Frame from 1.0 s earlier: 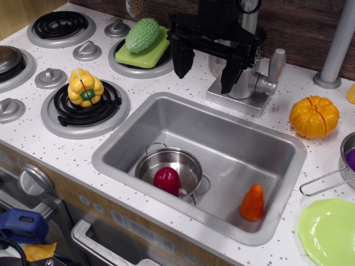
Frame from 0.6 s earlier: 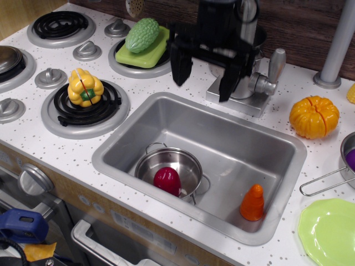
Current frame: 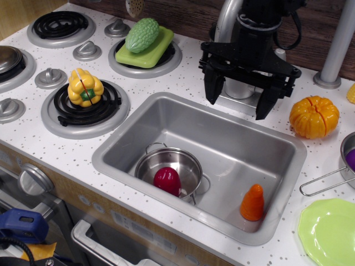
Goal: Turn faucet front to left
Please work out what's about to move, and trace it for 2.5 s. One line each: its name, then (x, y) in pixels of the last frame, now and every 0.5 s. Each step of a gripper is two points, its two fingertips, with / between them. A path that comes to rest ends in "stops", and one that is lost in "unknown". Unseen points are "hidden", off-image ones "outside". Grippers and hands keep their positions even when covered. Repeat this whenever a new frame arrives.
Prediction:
silver curved faucet spout: (237, 27) (237, 27) (234, 25) (233, 24) (232, 23) (231, 21)
black robot gripper: (212, 104)/(259, 119) (226, 86)/(273, 102) (228, 72)/(272, 90) (217, 64)/(256, 82) (205, 56)/(240, 74) (194, 48)/(223, 66)

